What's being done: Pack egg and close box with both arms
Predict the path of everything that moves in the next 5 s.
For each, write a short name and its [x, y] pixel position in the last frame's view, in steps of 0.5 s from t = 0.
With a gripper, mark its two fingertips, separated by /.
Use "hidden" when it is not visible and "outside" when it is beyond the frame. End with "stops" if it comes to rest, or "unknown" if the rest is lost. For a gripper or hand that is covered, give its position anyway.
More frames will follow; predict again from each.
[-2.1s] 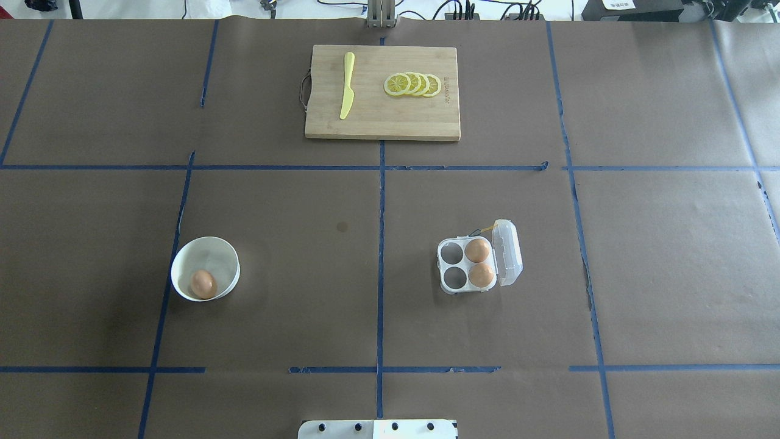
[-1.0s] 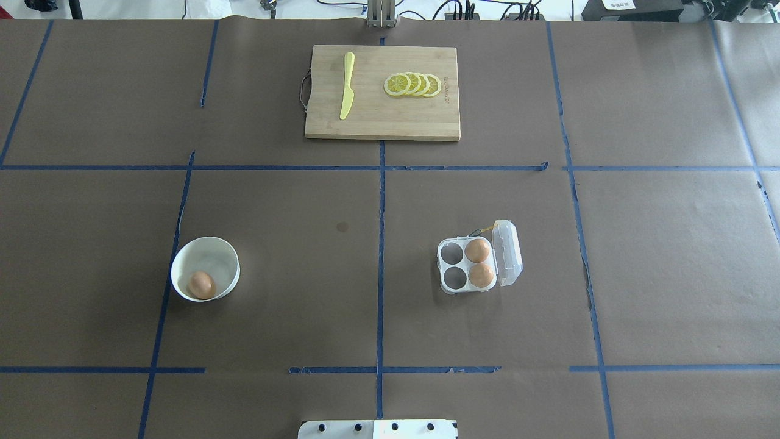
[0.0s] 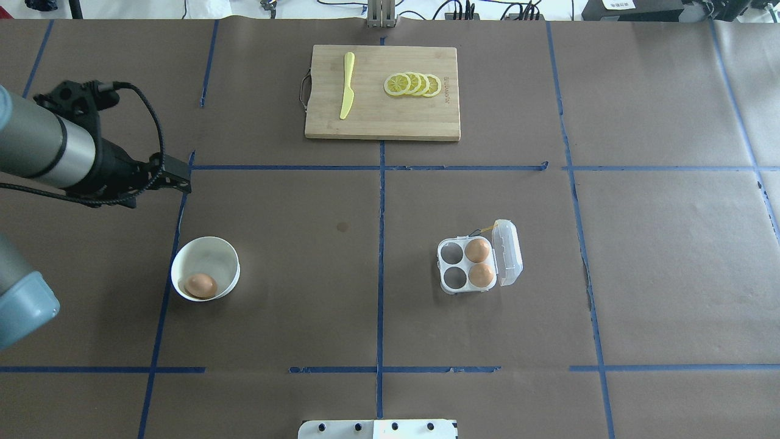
robot's left gripper: [133, 198]/[184, 186] [170, 243]/[216, 227] [176, 258]/[219, 244] [177, 262]/[217, 250] [182, 271]/[220, 260] [185, 279]/[221, 268] [186, 286]/[222, 276] [186, 289]/[222, 280] [189, 289]/[224, 280] [193, 287]/[228, 279] [198, 286]/[229, 278]

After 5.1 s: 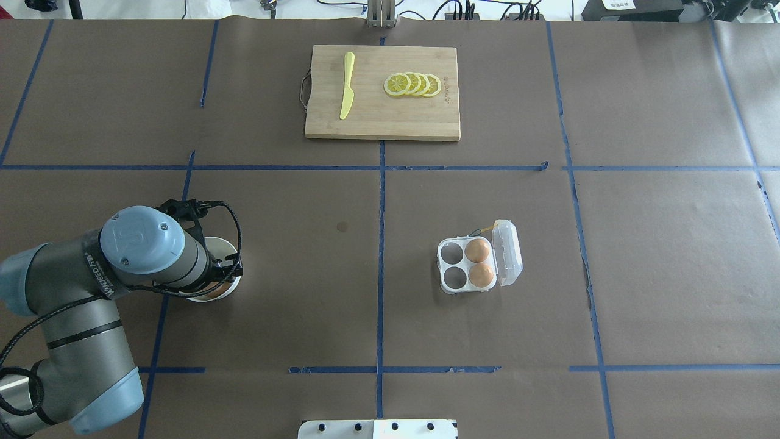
brown egg: [212, 285] [210, 281] [219, 256] [295, 245] [382, 258] [438, 279] [453, 278] stops
robot's left gripper: [198, 285]/[229, 277] [190, 281]/[222, 272] [191, 258]/[224, 248] [276, 242]/[306, 227] [375, 262]/[401, 245] [431, 287]/[458, 272] [449, 288]/[475, 273] [447, 274]/[472, 259] [445, 271]/[469, 255] [436, 273]/[474, 251] [421, 243]/[460, 219]

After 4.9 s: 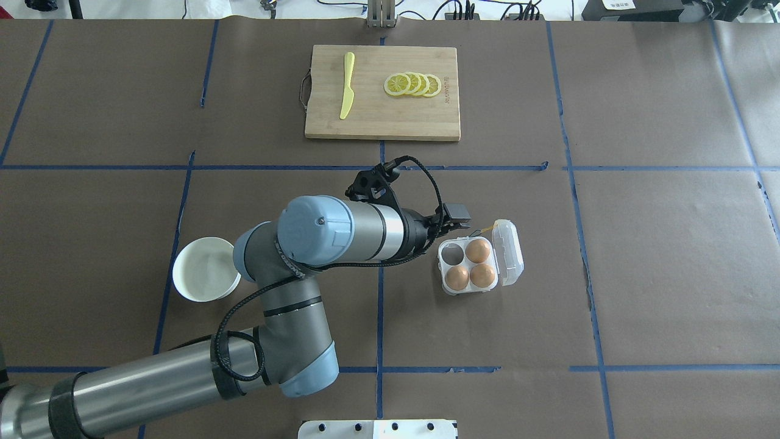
robot's left gripper: [425, 247]/[464, 224] [367, 217]/[412, 196] [276, 162]/[326, 146] [204, 134]/[255, 125] [173, 121]/[225, 116] [155, 115]/[207, 110] [134, 123]/[186, 124] [87, 133]/[137, 145] outside/[40, 125] outside outside
robot's right gripper: outside outside [677, 179]/[714, 187] [586, 228]/[590, 229] [534, 254]/[534, 254] [452, 268]/[452, 268] [396, 254]/[410, 257] [410, 190]/[459, 205] [526, 129]/[580, 132] [709, 130]/[763, 114] outside

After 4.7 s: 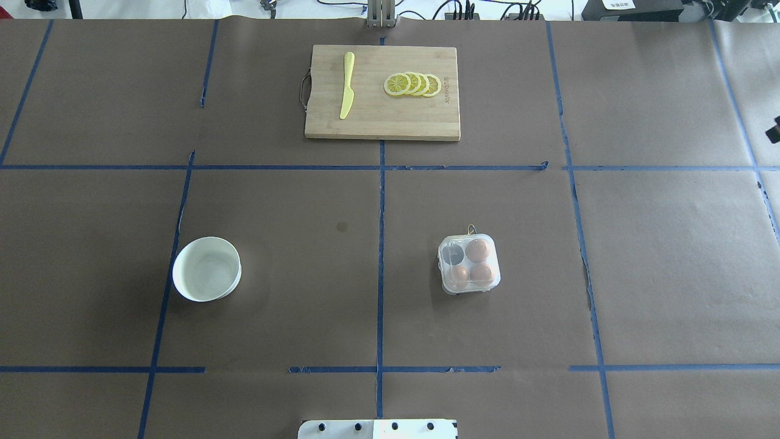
robot's right gripper: [769, 139]/outside outside outside outside outside outside outside stops

